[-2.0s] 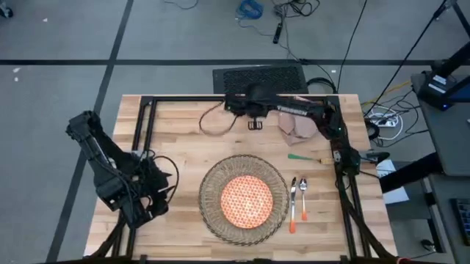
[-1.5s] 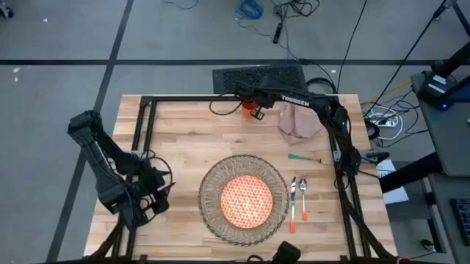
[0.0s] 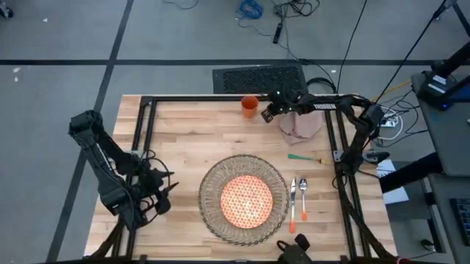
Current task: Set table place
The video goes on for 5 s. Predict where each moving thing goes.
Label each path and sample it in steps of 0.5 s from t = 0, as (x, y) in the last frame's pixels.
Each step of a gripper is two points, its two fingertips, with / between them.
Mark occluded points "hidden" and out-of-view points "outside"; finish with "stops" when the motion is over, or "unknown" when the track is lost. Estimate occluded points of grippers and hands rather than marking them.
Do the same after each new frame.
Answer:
orange cup: (250, 106) (248, 107) (246, 108) (244, 109) (236, 112) (221, 117) (211, 116) (211, 111) (211, 107) (209, 108) (204, 115)
right gripper: (260, 105)/(258, 98) (257, 106)/(256, 98) (255, 106)/(253, 99) (252, 107)/(251, 99) (249, 105)/(247, 96) (248, 104)/(245, 94) (238, 103)/(235, 95) (228, 103)/(224, 94) (222, 101)/(218, 92) stops

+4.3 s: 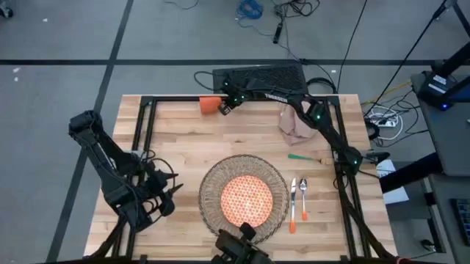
orange cup: (211, 105) (206, 112) (202, 120) (199, 124) stops
pink cloth napkin: (300, 121) (300, 121) (300, 121) (300, 121) (300, 121) (300, 121) (300, 121) (300, 122) (299, 123) (276, 144) (265, 157)
left gripper: (178, 175)/(184, 184) (179, 175)/(184, 184) (179, 175)/(184, 185) (181, 175)/(186, 185) (184, 175)/(190, 184) (193, 173)/(198, 182) (197, 174)/(201, 183) (199, 171)/(204, 180) (202, 165)/(208, 174) (218, 162)/(224, 172) (236, 161)/(240, 171)
right gripper: (218, 100)/(214, 92) (220, 102)/(217, 93) (223, 104)/(219, 95) (241, 113)/(238, 104) (283, 135)/(283, 125) (290, 135)/(289, 124) (293, 132)/(293, 125) (292, 129)/(292, 126) (290, 130)/(290, 127) (282, 133)/(282, 130) (279, 143)/(279, 141)

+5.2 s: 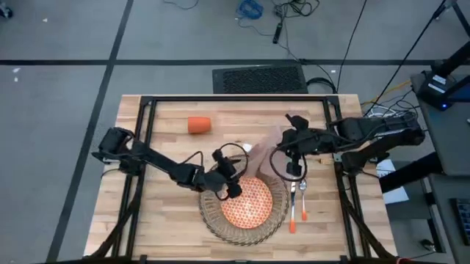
pink cloth napkin: (264, 158) (264, 159) (265, 160) (260, 161) (247, 160) (235, 154) (227, 152) (226, 155) (227, 156) stops
left gripper: (242, 160)/(245, 170) (245, 158)/(248, 169) (249, 156)/(251, 169) (239, 162)/(240, 164) (226, 136)/(225, 141) (225, 124)/(225, 127) (226, 123)/(225, 126) (231, 130)/(230, 133) (233, 133)/(231, 136) (234, 135)/(233, 138) (236, 137)/(234, 140)
right gripper: (277, 146)/(277, 144) (273, 149)/(273, 147) (269, 153)/(269, 150) (273, 152)/(273, 149) (279, 148)/(279, 143) (284, 149)/(284, 140) (258, 171)/(259, 163) (237, 171)/(237, 164) (232, 161)/(234, 154) (233, 155)/(236, 149) (233, 150)/(239, 144)

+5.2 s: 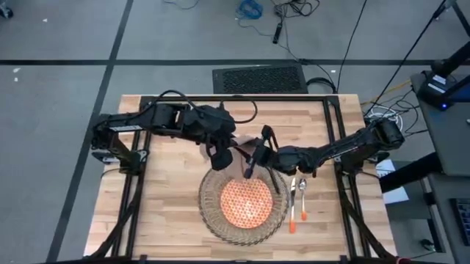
pink cloth napkin: (231, 156) (232, 154) (232, 153) (232, 154) (231, 155) (233, 156) (233, 156) (233, 157) (234, 157) (239, 158) (242, 160)
left gripper: (236, 138)/(235, 141) (235, 141)/(235, 144) (234, 142)/(234, 145) (232, 140)/(233, 143) (231, 140)/(231, 143) (234, 143)/(234, 146) (237, 144)/(236, 147) (238, 146)/(237, 149) (233, 142)/(231, 147) (220, 136)/(216, 146) (222, 147)/(224, 157)
right gripper: (234, 147)/(240, 142) (240, 149)/(248, 143) (243, 153)/(251, 146) (240, 156)/(247, 149) (242, 154)/(245, 147) (242, 155)/(245, 147) (244, 155)/(245, 144) (242, 153)/(242, 148) (242, 150)/(241, 147) (247, 143)/(245, 139) (243, 137)/(243, 134)

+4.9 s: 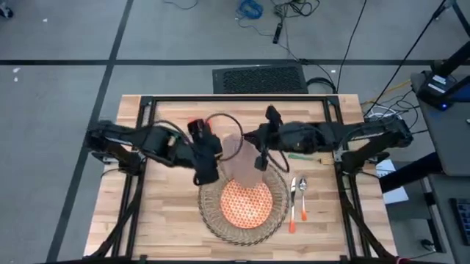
pink cloth napkin: (242, 160) (242, 160) (242, 160) (242, 160) (241, 161) (240, 165) (240, 169) (238, 171) (236, 172) stops
left gripper: (220, 147)/(222, 156) (227, 150)/(230, 159) (233, 153)/(237, 162) (238, 157)/(244, 165) (236, 160)/(243, 168) (225, 153)/(232, 163) (221, 145)/(227, 154) (219, 152)/(225, 161) (222, 165)/(230, 176) (223, 154)/(235, 166) (222, 145)/(234, 156)
right gripper: (243, 137)/(243, 134) (242, 138)/(241, 135) (240, 139)/(239, 136) (239, 140)/(237, 137) (238, 145)/(236, 142) (243, 160)/(241, 158) (244, 163)/(243, 161) (244, 161)/(243, 158) (237, 155)/(236, 152) (228, 155)/(227, 152) (228, 156)/(226, 154)

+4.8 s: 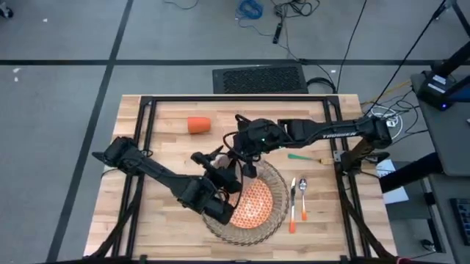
pink cloth napkin: (234, 174) (233, 174) (232, 173) (232, 173) (232, 173) (232, 173) (231, 173) (231, 173) (230, 173) (228, 173) (222, 173)
left gripper: (223, 145)/(235, 157) (220, 144)/(232, 156) (217, 142)/(229, 155) (215, 143)/(227, 156) (215, 149)/(225, 164) (213, 157)/(223, 172) (206, 158)/(215, 177) (210, 160)/(218, 177) (211, 160)/(217, 176) (212, 160)/(212, 163) (213, 150)/(213, 153)
right gripper: (228, 156)/(226, 153) (228, 157)/(227, 154) (229, 157)/(227, 154) (229, 162)/(228, 159) (231, 167)/(229, 164) (231, 168)/(229, 165) (230, 170)/(229, 167) (230, 172)/(228, 169) (231, 172)/(230, 168) (237, 174)/(235, 165) (238, 180)/(236, 169)

